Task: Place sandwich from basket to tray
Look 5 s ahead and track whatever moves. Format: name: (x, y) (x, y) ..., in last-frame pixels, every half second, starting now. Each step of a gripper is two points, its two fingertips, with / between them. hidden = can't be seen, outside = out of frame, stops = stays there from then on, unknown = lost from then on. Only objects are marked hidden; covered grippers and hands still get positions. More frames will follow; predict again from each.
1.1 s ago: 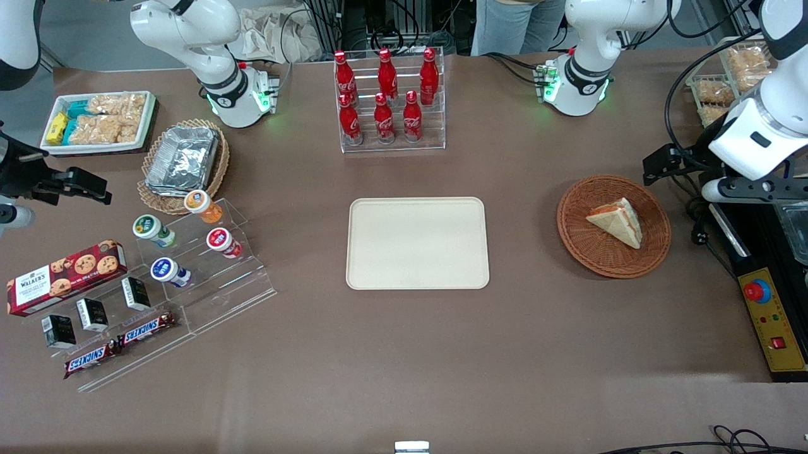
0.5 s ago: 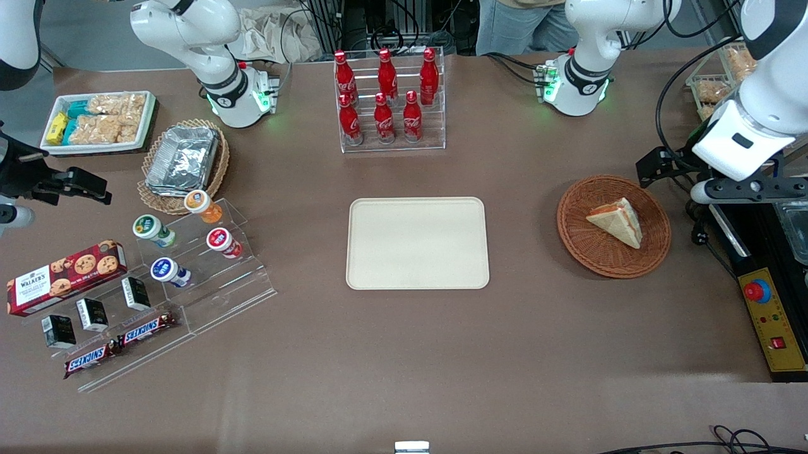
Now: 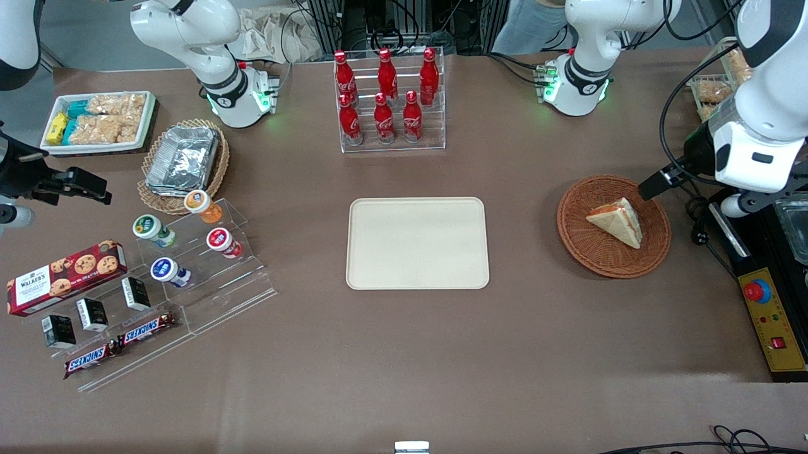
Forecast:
triangular sandwich: (617, 222) (617, 222) (617, 222) (617, 222) (617, 222) (617, 222) (617, 222) (617, 222) (617, 224) (631, 223) (585, 228)
gripper: (644, 198)/(685, 175) (635, 204)/(667, 172) (634, 205)/(661, 173) (630, 206)/(650, 177) (615, 213)/(634, 187) (613, 219)/(631, 194) (609, 223)/(626, 198) (604, 227)/(620, 203) (606, 223)/(613, 213) (619, 220)/(623, 213) (606, 207)/(613, 202)

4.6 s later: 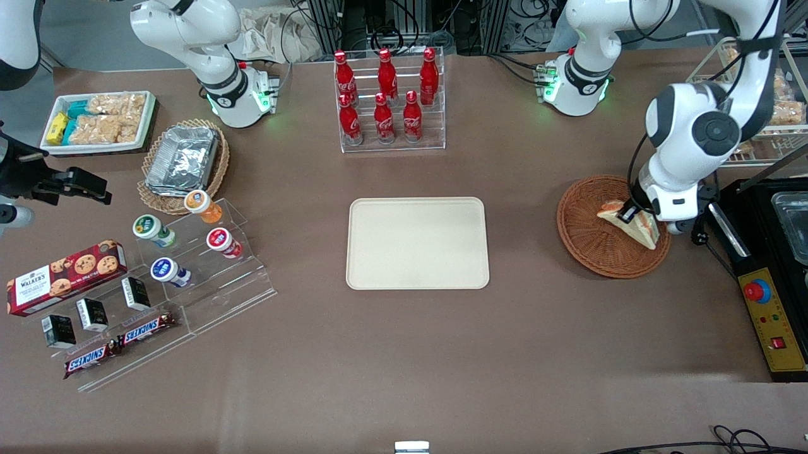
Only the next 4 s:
triangular sandwich: (633, 223) (577, 229) (522, 234) (480, 239) (477, 242) stops
gripper: (621, 217)/(626, 210) (596, 210)/(604, 204) (511, 204)/(520, 204) (471, 219)/(479, 220) (468, 226)/(476, 227) (468, 229)/(477, 230) (458, 228)/(489, 230) (468, 234)/(504, 231) (512, 250)/(554, 245)

